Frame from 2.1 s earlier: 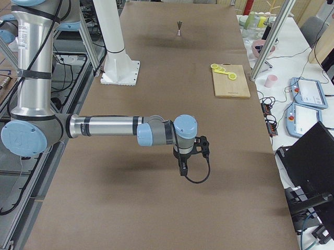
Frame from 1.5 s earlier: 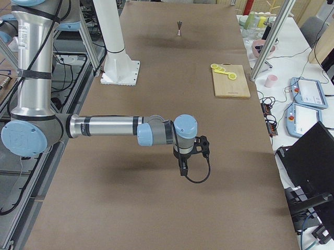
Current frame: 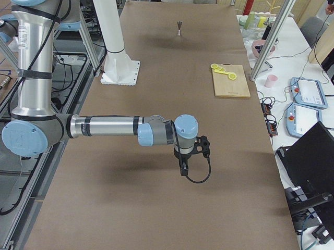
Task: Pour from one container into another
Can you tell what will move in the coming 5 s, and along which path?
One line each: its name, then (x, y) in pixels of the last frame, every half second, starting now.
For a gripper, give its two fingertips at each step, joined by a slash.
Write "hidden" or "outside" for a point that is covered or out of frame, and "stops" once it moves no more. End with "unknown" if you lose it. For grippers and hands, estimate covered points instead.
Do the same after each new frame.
robot's left gripper: outside outside outside outside outside outside outside outside outside/(189, 2) (187, 1)/(188, 5) (187, 4)/(187, 8)
robot's right gripper: (180, 155)/(183, 172) (181, 151)/(184, 169) (181, 151)/(184, 168) (183, 148)/(186, 166) (183, 147)/(187, 165) (184, 143)/(191, 159) (186, 132)/(195, 145) (183, 123)/(193, 134) (184, 114)/(194, 124) (184, 110)/(193, 121) (187, 115)/(196, 124)

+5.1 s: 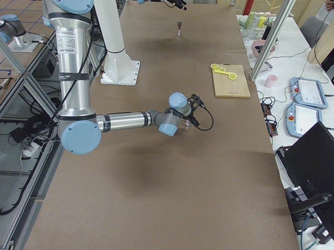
small clear glass cup: (189, 122) (189, 122) (189, 122) (189, 122) (189, 122) (189, 122) (189, 122) (189, 122) (189, 121) (191, 119) (195, 115)
robot's left gripper: (186, 5)/(186, 9) (184, 10)/(184, 15) (183, 14)/(183, 19) (183, 18)/(183, 23) (183, 20)/(183, 26) (183, 23)/(183, 29) (183, 25)/(183, 31) stops

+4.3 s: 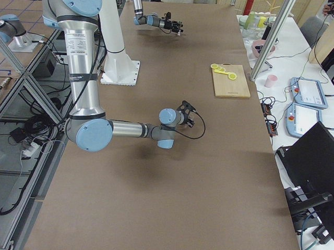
metal jigger: (179, 28) (179, 28) (179, 28) (180, 27) (180, 26) (179, 28) (178, 30) (179, 33) (182, 34) (186, 41) (190, 49)
small clear glass cup: (189, 121) (193, 116) (197, 112) (201, 107) (205, 100) (206, 96) (206, 93) (206, 92) (208, 91) (206, 88) (204, 84)
robot's left gripper: (183, 26)/(183, 31) (183, 26)/(183, 31) (183, 27)/(183, 31) (184, 29)/(184, 30) (184, 28)/(184, 29) (184, 28)/(184, 29) (182, 32)/(182, 34) (181, 36)/(180, 37) (185, 39)/(183, 40) (189, 43)/(187, 45) (193, 54)/(191, 55)
robot's right gripper: (187, 117)/(192, 122) (188, 115)/(193, 120) (194, 110)/(200, 115) (199, 102)/(205, 106) (203, 96)/(209, 100) (202, 95)/(208, 99) (200, 93)/(206, 97) (202, 90)/(208, 94) (203, 90)/(209, 95) (202, 89)/(207, 93) (197, 84)/(203, 88)

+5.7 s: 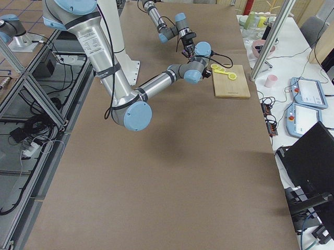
metal jigger: (189, 56) hidden hidden hidden hidden hidden hidden hidden hidden (184, 67) (184, 67)
small clear glass cup: (201, 76) (197, 74) (193, 72) (190, 70) (188, 68) (186, 69) (184, 69) (184, 69) (184, 67) (184, 65) (185, 64)
robot's left gripper: (195, 62)/(193, 62) (192, 62)/(190, 62) (188, 64)/(186, 64) (186, 69)/(184, 70) (186, 71)/(184, 72) (187, 73)/(184, 73) (187, 72)/(185, 73) (187, 72)/(184, 72) stops
robot's right gripper: (196, 76)/(203, 78) (194, 72)/(201, 74) (190, 71)/(197, 73) (187, 70)/(193, 72) (185, 69)/(192, 70) (181, 69)/(188, 70) (180, 71)/(186, 72) (180, 70)/(187, 71) (181, 70)/(188, 71) (181, 68)/(188, 69) (181, 67)/(188, 67)

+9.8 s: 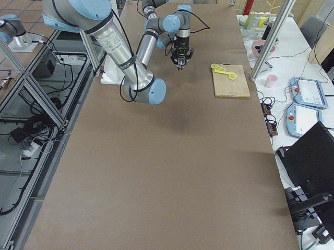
metal jigger: (180, 66) (180, 66) (180, 66) (180, 65) (180, 64) hidden hidden (185, 42) (188, 39) (192, 35) (195, 32)
small clear glass cup: (182, 62) (182, 62) (183, 61) (185, 60) (186, 62) (188, 69) (191, 79) (194, 93) (194, 107) (195, 120) (195, 129)
robot's left gripper: (181, 70)/(179, 70) (181, 70)/(179, 70) (181, 70)/(179, 71) (181, 70)/(179, 70) (181, 67)/(178, 67) (182, 62)/(179, 62) (183, 55)/(181, 55) (186, 49)/(184, 49) (191, 45)/(189, 45) (197, 39)/(196, 40) (199, 34)/(198, 35)
robot's right gripper: (178, 65)/(185, 65) (178, 65)/(185, 65) (179, 65)/(187, 65) (182, 64)/(189, 64) (181, 62)/(189, 62) (184, 66)/(191, 67) (188, 80)/(196, 81) (191, 93)/(198, 95) (194, 108)/(202, 111) (194, 124)/(200, 128) (192, 132)/(198, 137)

